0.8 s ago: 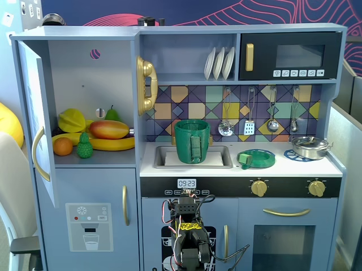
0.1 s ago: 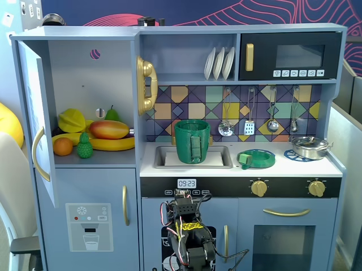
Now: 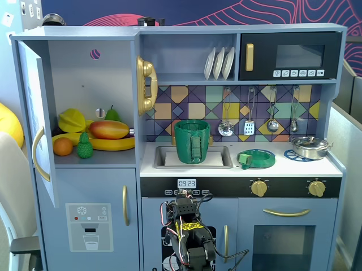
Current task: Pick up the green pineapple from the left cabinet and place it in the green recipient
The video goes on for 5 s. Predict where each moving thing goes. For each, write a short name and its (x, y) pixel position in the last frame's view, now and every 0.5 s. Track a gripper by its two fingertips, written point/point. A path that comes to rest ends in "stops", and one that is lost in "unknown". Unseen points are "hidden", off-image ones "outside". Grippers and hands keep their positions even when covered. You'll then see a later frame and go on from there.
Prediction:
green toy pineapple: (84, 146) (84, 146) (84, 146) (84, 146) (84, 146) (84, 146) (84, 146) (84, 146) (84, 146) (83, 145) (95, 132)
gripper: (183, 242)/(176, 242) (141, 193)/(129, 194) (116, 156)/(99, 161) (111, 139)/(88, 147) (107, 144)/(84, 154) (101, 142)/(77, 151) (96, 139)/(73, 148) (93, 137)/(70, 146) (90, 136)/(71, 144) (85, 137)/(80, 140) (90, 122)/(85, 125)

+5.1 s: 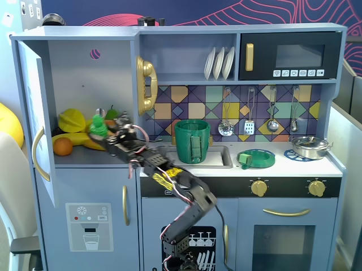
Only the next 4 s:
green toy pineapple: (98, 128) (146, 108) hidden hidden hidden hidden hidden hidden hidden
gripper: (97, 118)/(92, 121) (147, 97)/(141, 99) (189, 87)/(183, 87) (204, 96)/(198, 97) (198, 101)/(188, 102) (192, 98)/(174, 100) (183, 152)/(164, 154) (187, 227)/(167, 225) (188, 247)/(174, 247)

